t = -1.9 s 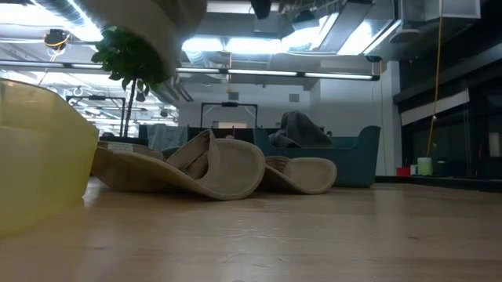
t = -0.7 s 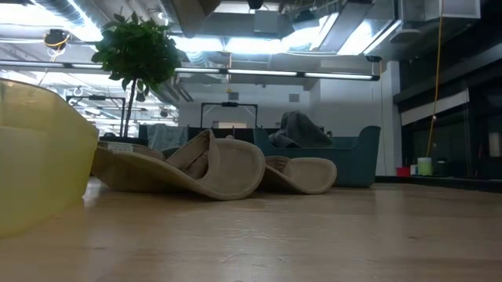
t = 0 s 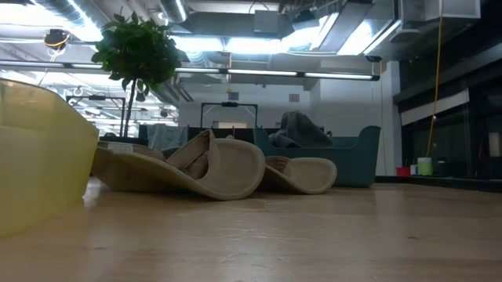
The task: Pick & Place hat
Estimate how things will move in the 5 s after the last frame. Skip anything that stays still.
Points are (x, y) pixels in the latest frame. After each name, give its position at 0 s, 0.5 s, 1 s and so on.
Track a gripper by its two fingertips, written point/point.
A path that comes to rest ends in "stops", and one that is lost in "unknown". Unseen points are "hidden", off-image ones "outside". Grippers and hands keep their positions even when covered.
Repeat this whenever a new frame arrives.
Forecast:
beige baseball cap: hidden hidden hidden hidden (177, 38) (183, 35) (189, 32) (165, 22) (152, 12) (177, 10) (198, 4)
robot's right gripper: outside outside outside outside outside/(230, 11) outside/(220, 18) outside/(213, 13) outside/(210, 6) outside outside outside

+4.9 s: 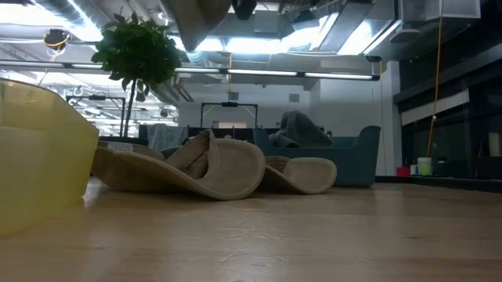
beige baseball cap: (196, 4) (205, 2) (214, 1) (219, 17) (218, 49) (216, 41) (224, 37) (225, 34) (202, 31) (161, 25) (90, 0)
robot's left gripper: outside outside outside outside (200, 18)/(206, 0) (203, 35)/(215, 24) (221, 21)/(231, 9) (227, 12)/(228, 11) (216, 18)/(216, 18) outside outside
robot's right gripper: outside outside outside outside (224, 5)/(224, 5) outside outside outside outside outside outside

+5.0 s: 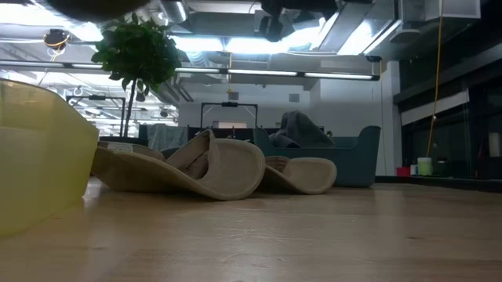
beige baseball cap: (90, 0) (51, 4) (26, 43) (12, 70) (12, 79) (12, 88) (12, 90) (12, 90) (14, 90) (34, 92) (83, 98)
beige baseball cap: (182, 167) (182, 167) (182, 167) (182, 167) (182, 167) (182, 167) (182, 167) (182, 167) (182, 167) (192, 167) (218, 166)
yellow plastic bin: (27, 155) (27, 155) (27, 155) (27, 155) (27, 155) (27, 155) (27, 155) (27, 155) (30, 155) (43, 156) (72, 158)
robot's left gripper: outside outside outside outside outside (7, 44)/outside (31, 38)/outside outside (68, 116)/(68, 116) (121, 156)/(121, 156) (229, 117)/(229, 117)
robot's right gripper: outside outside outside outside outside outside (286, 35)/(285, 42) (320, 22)/(319, 29) outside outside outside

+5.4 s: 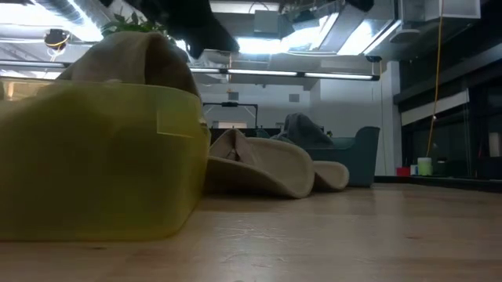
beige baseball cap: (122, 103) (122, 103) (122, 103) (122, 103) (122, 103) (122, 103) (122, 103) (122, 103) (92, 91) (85, 88) (85, 88)
beige baseball cap: (239, 166) (239, 166) (239, 166) (239, 166) (239, 166) (239, 166) (239, 166) (239, 166) (242, 165) (235, 124) (224, 60)
yellow plastic bin: (96, 160) (96, 160) (96, 160) (96, 160) (96, 160) (96, 160) (96, 160) (96, 160) (85, 157) stops
robot's left gripper: (239, 54)/(239, 54) (223, 62)/(223, 62) (221, 74)/(221, 74) (217, 79)/(217, 78) (215, 70)/(215, 70) (205, 71)/(205, 70) (205, 65)/(205, 64) (205, 60)/(206, 49) (205, 60)/(206, 48) (205, 41)/(205, 28) outside
robot's right gripper: outside/(328, 3) (311, 27)/(312, 32) (300, 46)/(304, 50) (289, 77)/(294, 81) (266, 71)/(275, 81) (266, 84)/(281, 97) (268, 113)/(276, 123) (264, 141)/(270, 150) (265, 145)/(266, 146) (263, 111)/(263, 111) (259, 42)/(260, 42)

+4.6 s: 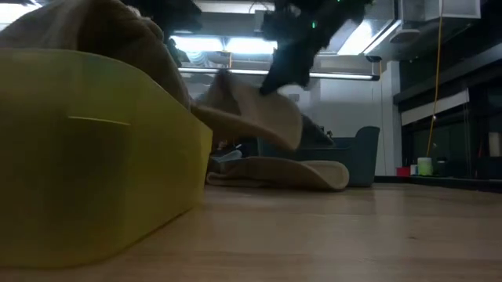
beige baseball cap: (234, 114) (222, 47) (220, 36) (215, 26) (210, 17) (207, 15) (198, 29) (166, 43) (187, 37) (212, 43) (194, 67)
robot's left gripper: (202, 29)/(201, 17) (175, 0)/outside (166, 21)/(170, 13) (176, 39)/(184, 29) (186, 28)/(188, 26) (188, 24)/(189, 24) (188, 22)/(188, 22) (192, 8)/(192, 8) outside (205, 8)/(205, 8) (212, 33)/(212, 32)
robot's right gripper: (261, 94)/(261, 94) (257, 31)/(258, 31) (255, 19)/(256, 19) (249, 10)/(249, 11) (245, 3)/(245, 4) outside outside outside/(249, 2) outside outside/(234, 10) outside/(234, 10)

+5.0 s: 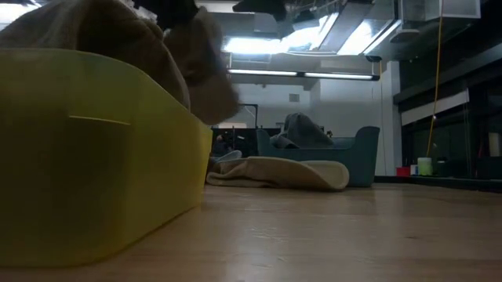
beige baseball cap: (194, 67) (200, 61) (231, 58) (228, 56) (231, 38) (233, 19) (229, 11) (223, 5) (219, 0) (225, 0) (229, 0)
robot's left gripper: (212, 33)/(212, 32) (223, 28)/(223, 28) (230, 23)/(230, 23) (228, 19)/(228, 19) (224, 16)/(226, 10) outside outside outside outside outside outside
robot's right gripper: outside/(234, 10) outside/(236, 4) (220, 9)/(237, 20) (236, 20)/(243, 22) (241, 21)/(241, 22) outside outside outside stops

